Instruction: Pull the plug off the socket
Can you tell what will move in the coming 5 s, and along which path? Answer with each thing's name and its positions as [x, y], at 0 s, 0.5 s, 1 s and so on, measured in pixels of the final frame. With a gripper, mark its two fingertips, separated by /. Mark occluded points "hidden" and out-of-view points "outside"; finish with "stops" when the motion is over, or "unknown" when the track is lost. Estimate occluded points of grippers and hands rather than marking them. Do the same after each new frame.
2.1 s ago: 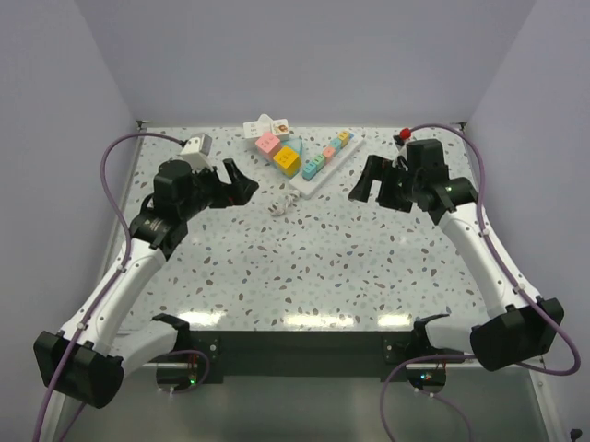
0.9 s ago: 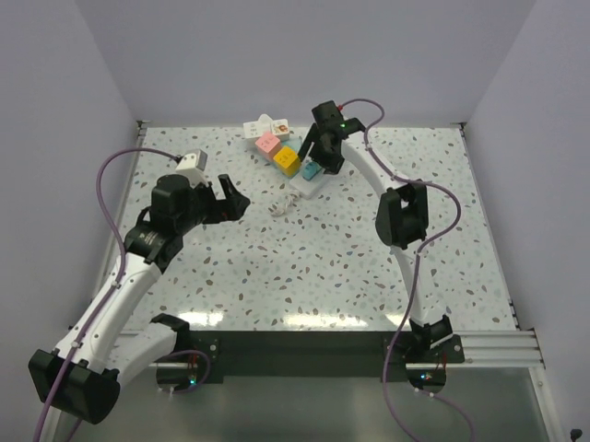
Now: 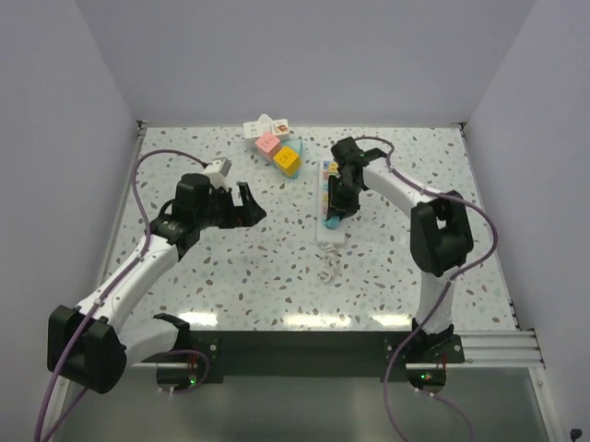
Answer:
white power strip: [331, 203] [316, 230] [309, 234] stops
small teal-blue plug: [333, 221] [327, 248] [322, 252] [324, 252] [332, 252] [348, 254] [353, 273] [355, 279] stops
small green plug: hidden [321, 239] [318, 237] [320, 237] [318, 237] [308, 235] [308, 235] [308, 235] [308, 235] [308, 235] [312, 239]
small yellow plug: [333, 168] [315, 194] [307, 198] [311, 198] [313, 198] [308, 194] [308, 194] [308, 194] hidden hidden hidden
robot's left gripper: [240, 214]/[266, 214] [280, 228]/[304, 230] [287, 242]/[307, 242] [302, 246]/[311, 245] [307, 246]/[316, 244] [285, 239]/[285, 239] [274, 232]/[274, 232] [271, 237]/[271, 237] [269, 240]/[269, 240] [266, 241]/[266, 241] [281, 238]/[281, 238]
robot's right gripper: [328, 218]/[336, 219] [325, 253]/[332, 254] [318, 249]/[324, 250] [318, 251]/[325, 252] [330, 250]/[337, 251] [347, 251]/[354, 252] [346, 275]/[353, 277] [345, 255]/[375, 259] [310, 229]/[333, 228] [304, 237]/[314, 237] [308, 242]/[316, 241]

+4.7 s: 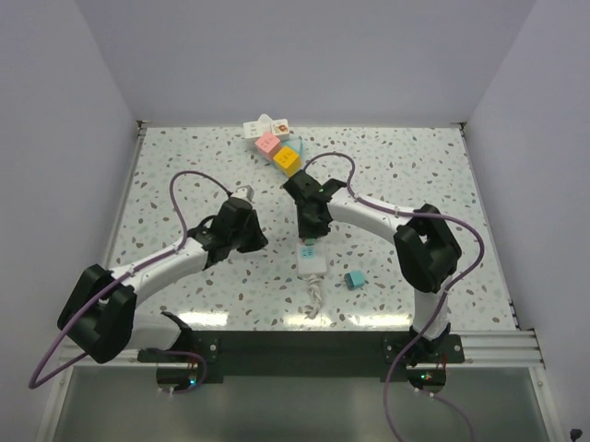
white power strip: [310, 229] [312, 232] [314, 231] [319, 231] [320, 230] stops
small green plug: [310, 237] [313, 240] [315, 239] [321, 239] [347, 249] [365, 258] [357, 262] stops
small salmon plug: hidden hidden hidden hidden hidden [324, 221] [324, 221] [324, 221] [324, 221] [325, 216] [351, 232]
robot's left gripper: [267, 241]/[267, 241] [294, 235]/[294, 235] [307, 229]/[307, 229] [312, 228]/[312, 228] [314, 224]/[314, 224] [304, 238]/[304, 238] [318, 242]/[318, 242] [320, 242]/[320, 242] [323, 243]/[323, 243] [328, 241]/[328, 241] [329, 237]/[329, 237]
robot's right gripper: [306, 237]/[313, 237] [308, 242]/[316, 241] [309, 241]/[317, 240] [316, 240]/[324, 239] [338, 233]/[346, 232] [359, 256]/[372, 257] [341, 234]/[366, 236] [319, 221]/[338, 221] [318, 224]/[327, 224] [319, 221]/[328, 221] [354, 231]/[363, 231]

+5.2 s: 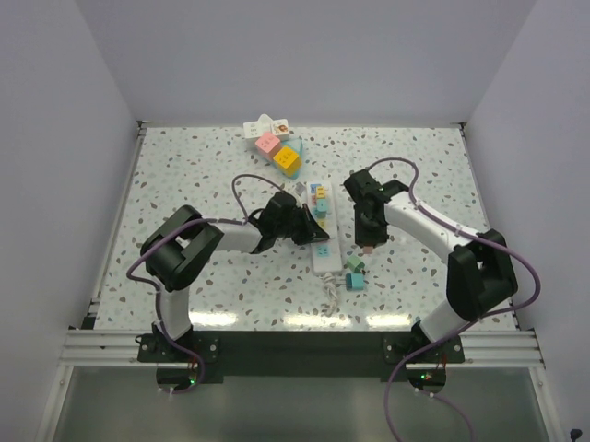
small salmon plug: [368, 246] [373, 263] stops
small light turquoise plug: [321, 208] [321, 208] [321, 208] [323, 207] [350, 224] [352, 242] [352, 248] stops
small yellow plug: [320, 193] [320, 193] hidden hidden [320, 196] [320, 196] [320, 196] [321, 197] [331, 198] [365, 233] [367, 248]
robot's left gripper: [327, 237]/[327, 237] [327, 237]/[327, 237] [326, 236]/[326, 236] [331, 233]/[331, 233] [331, 231]/[331, 231] [329, 231]/[329, 231] [328, 231]/[328, 231] [328, 228]/[328, 228] [333, 226]/[333, 226] [330, 223]/[330, 223] [309, 215]/[328, 213]
robot's right gripper: [363, 245]/[373, 245] [329, 206]/[357, 206] [316, 210]/[328, 209] [318, 207]/[327, 206] [344, 218]/[353, 218] [341, 232]/[368, 230] [308, 193]/[330, 192] [315, 201]/[323, 201] [322, 193]/[330, 193] [363, 239]/[372, 239] [354, 247]/[387, 249]

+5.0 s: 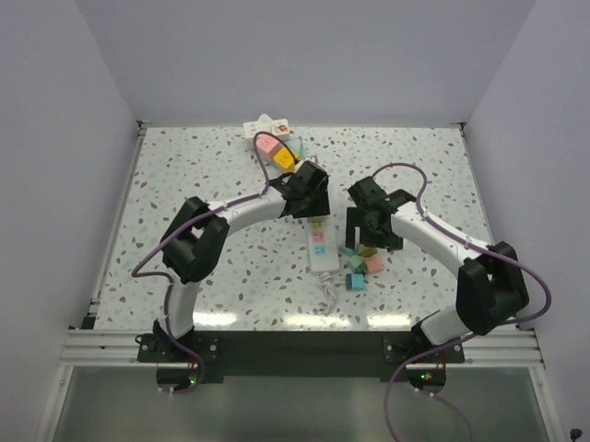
white power strip: [320, 227] [320, 227] [313, 230] [239, 238] [185, 244] [175, 249] [175, 250] [175, 250] [175, 250] [165, 254] [159, 256]
robot's left gripper: [311, 215]/[328, 213] [304, 220]/[333, 221] [308, 226]/[332, 226] [221, 247]/[246, 239] [166, 240]/[190, 229] [157, 242]/[186, 229] [171, 214]/[198, 200] [200, 214]/[211, 207] [217, 240]/[217, 240] [191, 258]/[191, 258] [186, 255]/[186, 255]
robot's right gripper: [354, 248]/[387, 249] [357, 246]/[391, 248] [358, 246]/[391, 248] [353, 242]/[386, 244] [346, 239]/[379, 240] [317, 208]/[347, 207] [285, 180]/[310, 168] [278, 167]/[302, 154] [276, 166]/[299, 153] [281, 176]/[302, 164] [278, 169]/[299, 157]

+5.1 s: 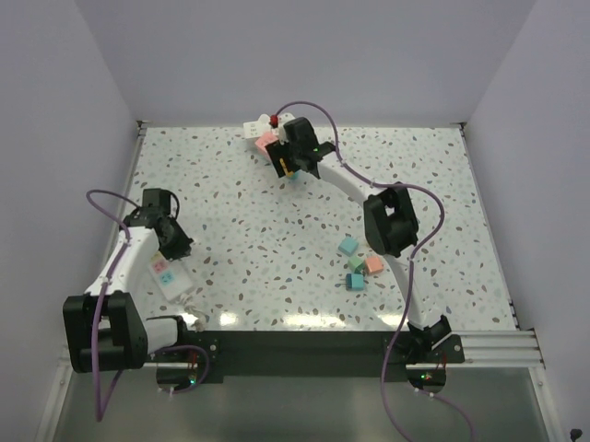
large yellow cube plug: [287, 161] [287, 161] [298, 185] [299, 263] [309, 269] [312, 268] [312, 268] [312, 268] stops
large pink cube plug: [267, 145] [267, 145] [276, 166] [273, 250] [279, 261] [281, 262] [281, 262] [281, 263] [282, 267] stops
teal triangular socket: [289, 156] [289, 156] [296, 180] [292, 256] [296, 260] stops
robot's left gripper: [188, 253]/[189, 253] [195, 245]/[200, 241] [200, 240]/[205, 236] [213, 241]/[217, 238] [236, 235]/[240, 233] [269, 216]/[278, 214] [284, 224]/[295, 227] [275, 229]/[287, 231] [279, 229]/[290, 231] [279, 252]/[290, 254] [292, 255]/[299, 255]
robot's right gripper: [278, 168]/[298, 157] [275, 167]/[298, 157] [284, 181]/[302, 172] [296, 276]/[305, 257] [304, 276]/[320, 248] [305, 255]/[332, 235] [312, 244]/[346, 241] [300, 263]/[332, 260] [300, 268]/[321, 264] [304, 262]/[324, 256] [305, 266]/[324, 260]

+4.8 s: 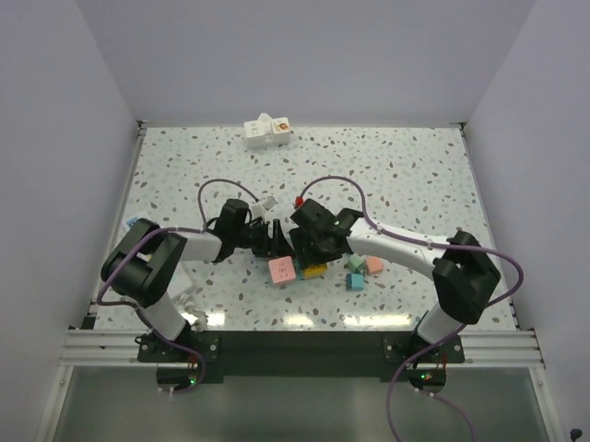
large yellow cube plug: [313, 264] [319, 265] [321, 254] [322, 244] [325, 235] [325, 231] [319, 240] [326, 236] [340, 229] [358, 219] [363, 223]
large pink cube plug: [282, 271] [287, 270] [289, 258] [291, 248] [293, 240] [293, 236] [288, 245] [292, 243] [293, 250] [293, 240] [291, 238]
teal triangular socket: [295, 260] [300, 260] [301, 251] [301, 241] [301, 232] [299, 229] [296, 235] [297, 234] [294, 235] [293, 231] [292, 230]
robot's left gripper: [286, 255]/[297, 256] [291, 255]/[299, 255] [291, 243]/[298, 243] [293, 226]/[300, 226] [288, 234]/[296, 233] [291, 218]/[298, 218] [283, 227]/[291, 226] [287, 223]/[293, 222] [287, 218]/[294, 217] [274, 223]/[276, 222] [274, 221]/[274, 221]
robot's right gripper: [301, 266]/[321, 260] [306, 265]/[325, 260] [310, 252]/[330, 249] [314, 235]/[335, 231] [310, 242]/[330, 238] [318, 225]/[337, 221] [307, 240]/[326, 236] [314, 231]/[333, 228] [323, 229]/[341, 226] [347, 217]/[368, 216] [352, 220]/[372, 221]

